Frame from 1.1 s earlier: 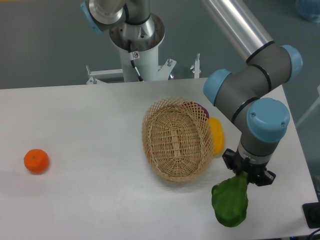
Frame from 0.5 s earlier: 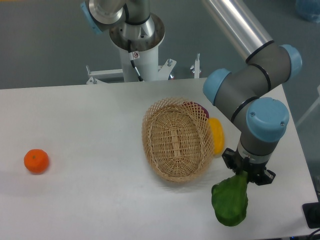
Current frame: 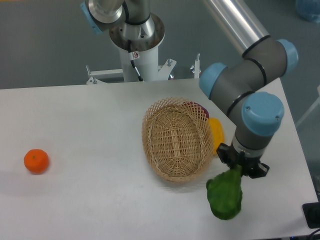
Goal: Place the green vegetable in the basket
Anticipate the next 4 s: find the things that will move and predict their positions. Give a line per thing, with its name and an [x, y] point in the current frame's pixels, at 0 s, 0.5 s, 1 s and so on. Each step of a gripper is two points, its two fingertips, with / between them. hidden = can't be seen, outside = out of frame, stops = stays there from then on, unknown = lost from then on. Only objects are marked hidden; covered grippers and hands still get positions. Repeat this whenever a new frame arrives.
green bok choy: [226, 191] [199, 167] [175, 148] [171, 145] [167, 143] [163, 142] stops
robot gripper: [233, 167]/[245, 173] [207, 146]/[219, 151] [186, 129]/[195, 136] [186, 130]/[201, 141] [186, 131]/[206, 147] [189, 133]/[213, 153] [215, 143]/[244, 163] [235, 153]/[265, 174] [241, 155]/[271, 175]

